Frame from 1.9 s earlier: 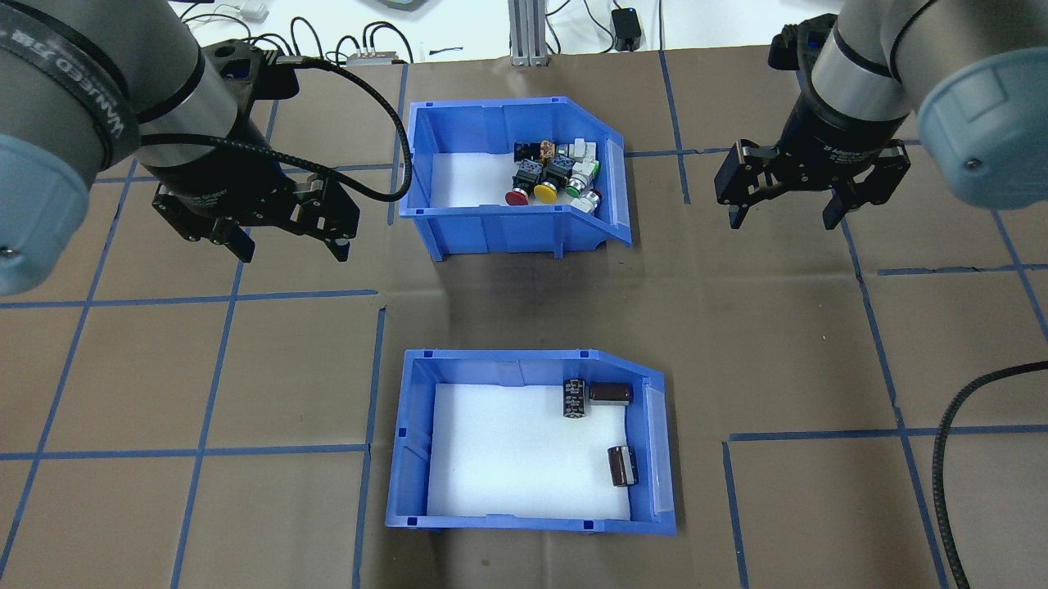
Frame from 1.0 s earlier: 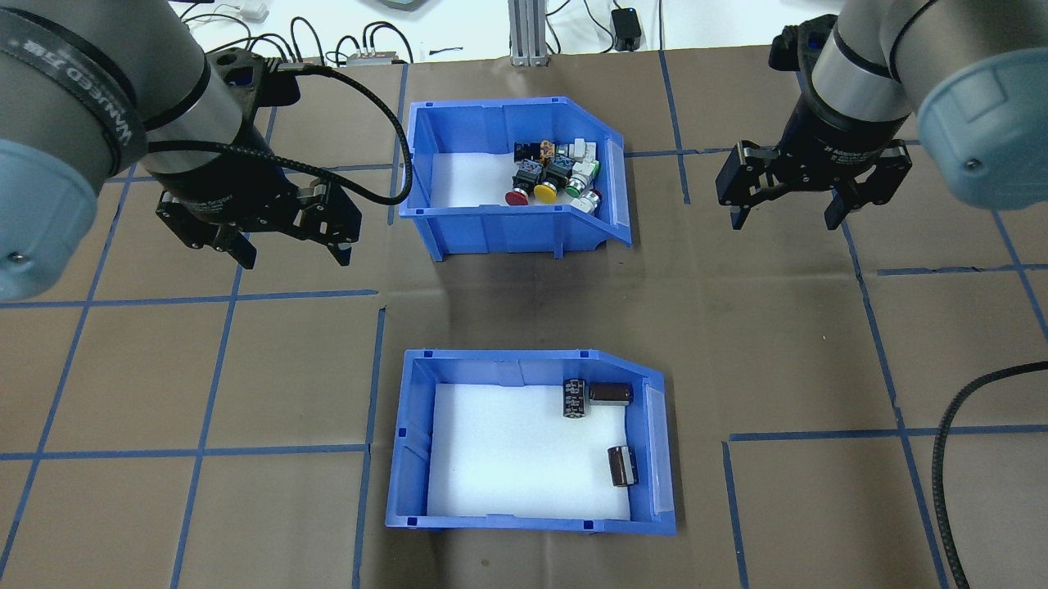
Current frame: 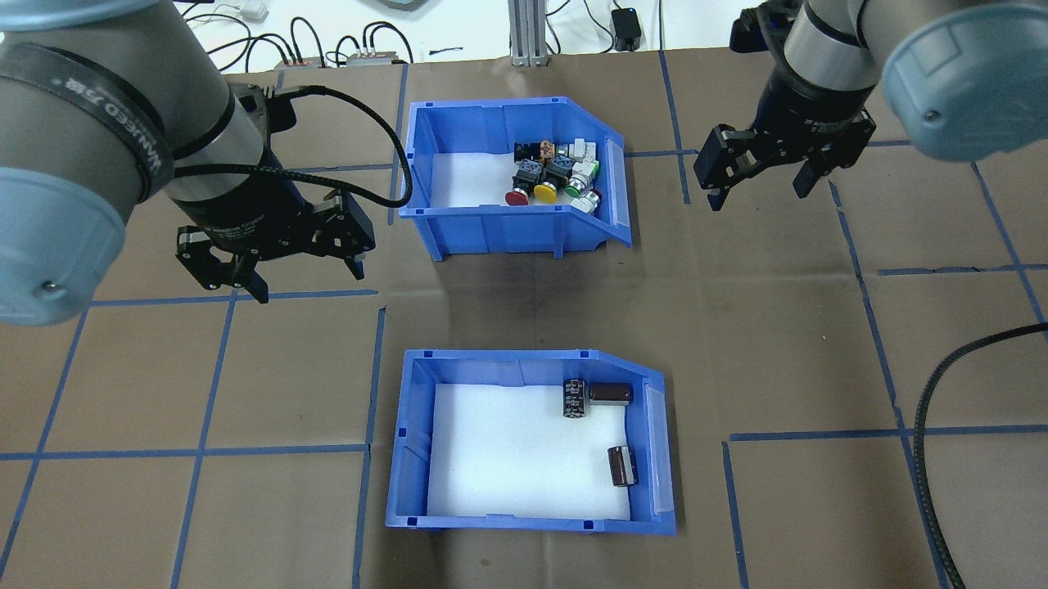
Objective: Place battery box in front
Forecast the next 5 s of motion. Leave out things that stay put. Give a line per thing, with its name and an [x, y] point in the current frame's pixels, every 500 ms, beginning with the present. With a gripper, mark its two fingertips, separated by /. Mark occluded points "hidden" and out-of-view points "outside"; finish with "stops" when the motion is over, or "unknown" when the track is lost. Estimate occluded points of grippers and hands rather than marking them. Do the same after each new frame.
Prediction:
blue bin with push buttons: [516, 177] [516, 177] [516, 177] [516, 177] [516, 177] [516, 177] [516, 177] [518, 169] [573, 143] [701, 120] [755, 130]
blue bin with batteries: [530, 442] [530, 442] [530, 442] [530, 442] [530, 442] [530, 442] [530, 442] [530, 442] [530, 442] [530, 421] [514, 401]
left gripper: [264, 301]/[360, 278] [330, 375]/[418, 326] [378, 464]/[448, 389] [431, 567]/[464, 472] [462, 583]/[475, 493] [473, 579]/[477, 485] [478, 576]/[478, 483] [493, 565]/[493, 487] [501, 537]/[502, 508] [504, 514]/[505, 493] [488, 494]/[489, 475]
right gripper: [716, 209]/[801, 196] [638, 161]/[704, 125] [570, 151]/[616, 97] [507, 196]/[523, 122] [483, 238]/[490, 159] [486, 253]/[490, 180] [488, 243]/[491, 197] [492, 215]/[494, 193] [547, 181]/[548, 163] [678, 153]/[678, 135] [742, 161]/[741, 143]

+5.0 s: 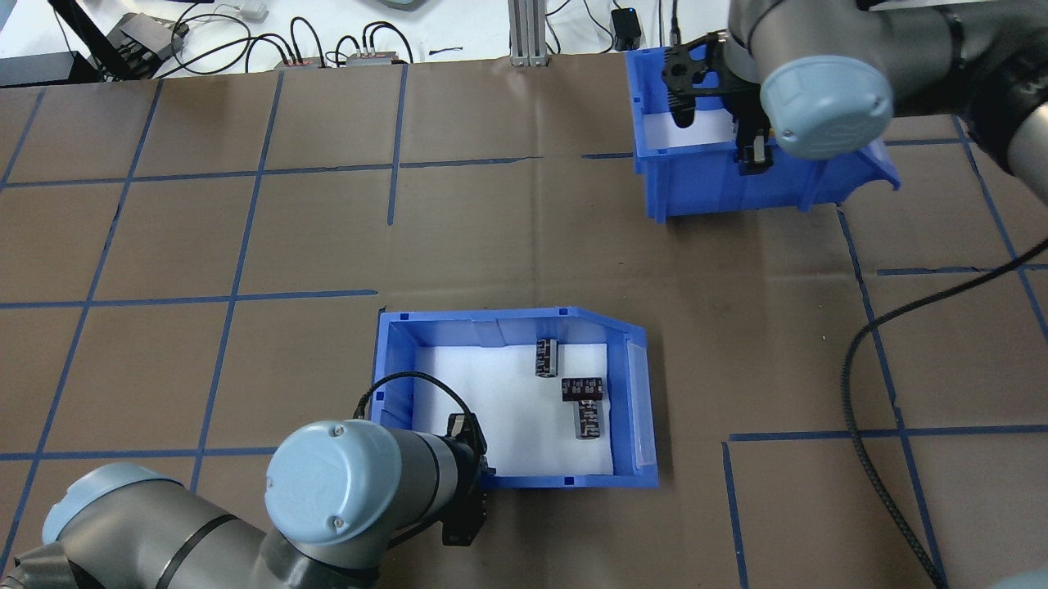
blue bin with push buttons: [760, 131] [830, 184] [843, 211] [838, 239] [817, 291] [788, 321] [772, 328] [747, 341] [712, 358] [685, 363] [640, 357]
blue bin with batteries: [513, 399] [388, 299] [409, 201] [491, 150] [532, 138] [546, 143] [555, 150] [543, 167] stops
left gripper: [486, 492]/[488, 473] [350, 374]/[353, 356] [377, 254]/[380, 239] [458, 194]/[459, 179] [501, 181]/[500, 166] [518, 184]/[517, 168] [525, 191]/[524, 176] [523, 205]/[521, 177] [475, 203]/[479, 140] [331, 204]/[382, 144] [241, 202]/[331, 179]
right gripper: [748, 162]/[747, 144] [871, 229]/[868, 211] [890, 261]/[887, 243] [886, 295]/[882, 276] [864, 358]/[860, 338] [828, 393]/[825, 374] [808, 402]/[805, 382] [774, 416]/[772, 396] [726, 437]/[724, 417] [701, 444]/[700, 424] [658, 438]/[656, 418]

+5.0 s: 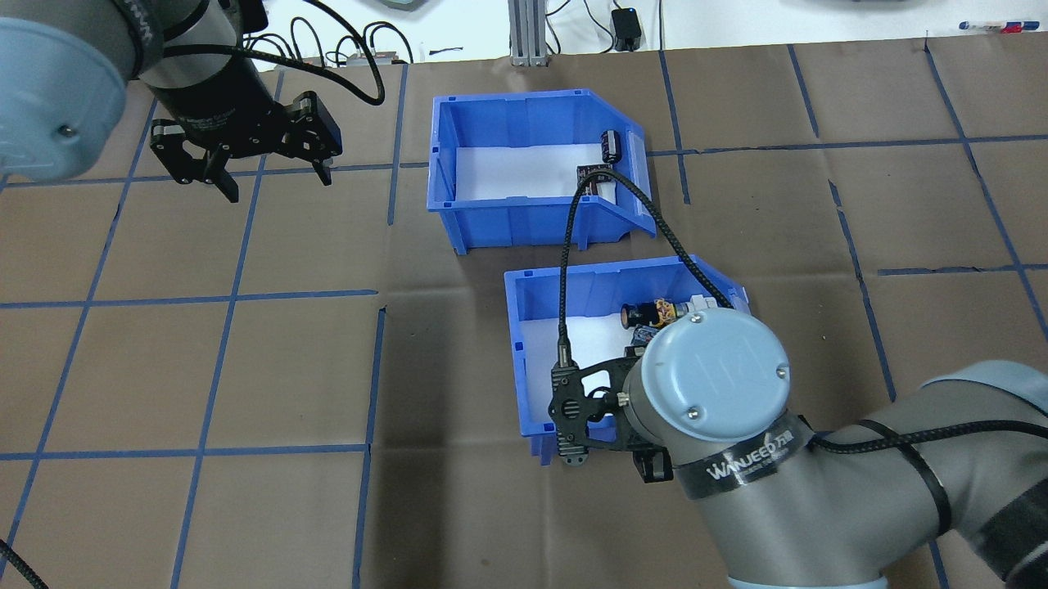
blue bin with push buttons: [635, 357] [604, 358] [599, 362] stops
left gripper: [234, 201]/[327, 183] [228, 232]/[323, 230] [219, 241]/[312, 246] [213, 242]/[305, 247] [214, 239]/[306, 244] [216, 238]/[307, 242] [221, 242]/[311, 246] stops
right gripper: [653, 437]/[652, 417] [605, 437]/[603, 417] [590, 441]/[589, 420] [589, 449]/[588, 419] [605, 444]/[605, 374] [661, 364]/[681, 283] [724, 227]/[780, 163] [727, 203]/[801, 170] [727, 207]/[822, 203] [736, 217]/[833, 216] [739, 214]/[837, 214]

